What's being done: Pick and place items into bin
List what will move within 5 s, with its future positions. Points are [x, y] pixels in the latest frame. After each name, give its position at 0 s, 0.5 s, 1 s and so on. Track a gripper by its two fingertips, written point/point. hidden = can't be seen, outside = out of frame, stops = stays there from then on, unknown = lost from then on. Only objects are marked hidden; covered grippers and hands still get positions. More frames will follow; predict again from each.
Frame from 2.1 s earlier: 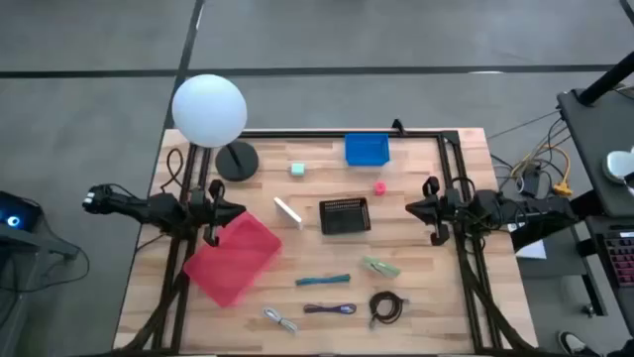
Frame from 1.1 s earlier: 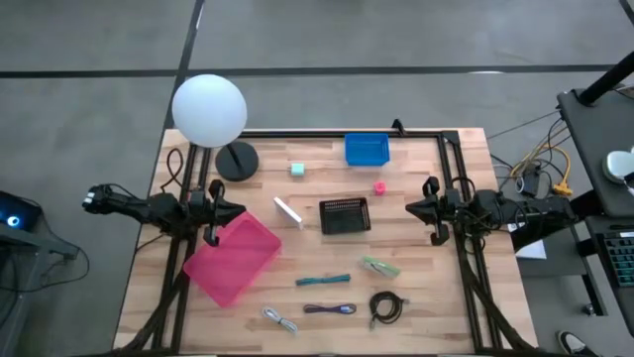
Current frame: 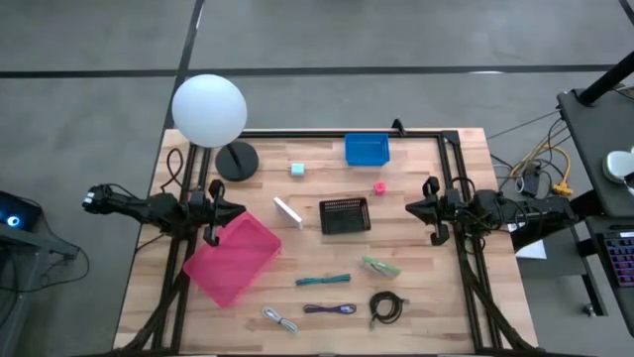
robot's left gripper: [245, 209]/[245, 209] [245, 209]/[245, 209] [245, 209]/[245, 209] [234, 195]/[234, 195] [235, 190]/[234, 193] [222, 175]/[220, 185] [229, 176]/[227, 186] stops
robot's right gripper: [404, 207]/[404, 207] [404, 207]/[404, 207] [405, 207]/[405, 207] [412, 191]/[412, 191] [413, 188]/[412, 185] [420, 178]/[419, 169] [403, 185]/[406, 174] [392, 192]/[395, 181] [385, 185]/[387, 173] [381, 183]/[382, 167] [383, 193]/[379, 176]

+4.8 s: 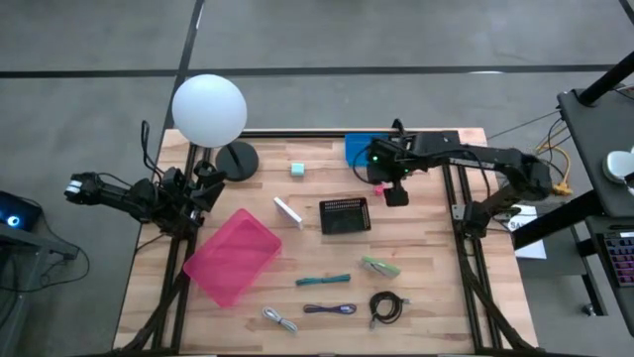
small pink sharpener: [379, 188] [379, 188] [379, 188] [379, 188] [379, 188] [379, 188] hidden hidden hidden [370, 175] [361, 188]
robot's right gripper: [384, 191]/[381, 173] [382, 195]/[378, 179] [380, 193]/[375, 177] [380, 196]/[375, 182] [381, 194]/[377, 181] [379, 195]/[376, 184] [382, 196]/[380, 188] [382, 196]/[380, 188] [379, 189]/[378, 181] [371, 181]/[371, 173] [362, 198]/[361, 190]

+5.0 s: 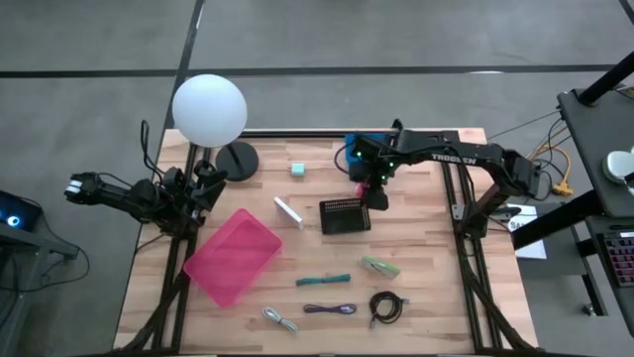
small pink sharpener: [361, 188] [354, 199] [354, 204] [352, 208] [352, 212] [345, 213] [336, 213] stops
robot's left gripper: [230, 174]/[227, 183] [230, 175]/[228, 184] [230, 175]/[228, 184] [230, 175]/[228, 184] [231, 175]/[228, 184] [231, 175]/[228, 184] [231, 175]/[228, 184] [231, 175]/[228, 184] [235, 177]/[233, 187] [243, 170]/[242, 181] [283, 161]/[287, 173]
robot's right gripper: [362, 198]/[361, 190] [356, 205]/[355, 197] [356, 211]/[355, 203] [352, 215]/[352, 207] [353, 218]/[352, 210] [353, 216]/[352, 206] [353, 215]/[352, 207] [343, 210]/[343, 201] [335, 190]/[335, 180] [359, 171]/[361, 162] [364, 175]/[365, 167]

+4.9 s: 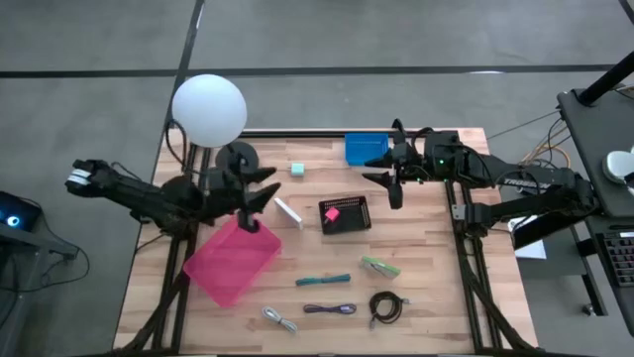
robot's left gripper: [272, 163]/[275, 176] [314, 158]/[319, 168] [327, 158]/[335, 173] [325, 166]/[332, 182] [319, 167]/[325, 181] [316, 165]/[319, 180] [302, 158]/[304, 172] [297, 163]/[298, 176] [301, 161]/[302, 174] [300, 166]/[301, 179] [300, 168]/[300, 177]
robot's right gripper: [362, 174]/[364, 166] [373, 184]/[373, 174] [374, 186]/[374, 176] [375, 187]/[375, 178] [374, 187]/[375, 178] [374, 187]/[375, 178] [371, 189]/[372, 181] stops

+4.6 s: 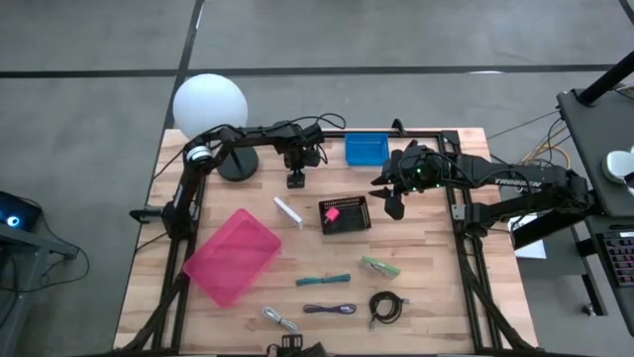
small mint sharpener: hidden hidden hidden hidden [350, 187] [357, 197] [356, 211] stops
robot's left gripper: [300, 166]/[301, 179] [300, 168]/[300, 177] [301, 164]/[302, 173] [331, 162]/[334, 172] [350, 180]/[354, 190] [356, 197]/[361, 205] [354, 211]/[358, 219] [349, 213]/[354, 222] [349, 211]/[356, 223] [345, 212]/[348, 227] [303, 200]/[301, 217]

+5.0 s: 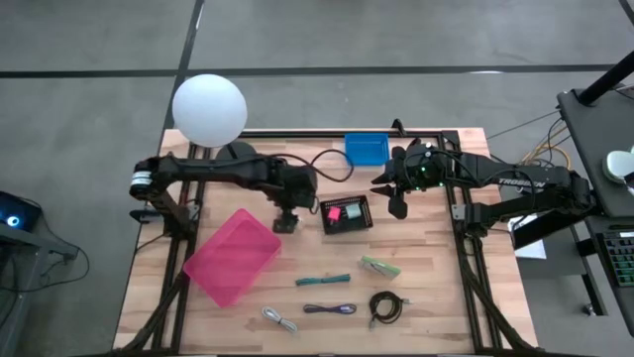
white stapler: [288, 212] [288, 212] [288, 212] [288, 212] hidden hidden [319, 192] [349, 174] [354, 171] stops
robot's left gripper: [303, 200]/[301, 217] [283, 197]/[279, 213] [289, 193]/[284, 209] [289, 198]/[282, 213] [287, 203]/[284, 211] [289, 205]/[289, 206] [307, 194]/[307, 195] [334, 174]/[334, 176] [341, 169]/[341, 171] stops
robot's right gripper: [371, 190]/[371, 184] [371, 190]/[371, 184] [371, 189]/[371, 184] [371, 189]/[371, 185] [371, 189]/[371, 185] [371, 189]/[371, 185] [371, 190]/[371, 185] [364, 187]/[364, 175] [360, 182]/[360, 166] [358, 181]/[359, 167] [358, 176]/[358, 172]

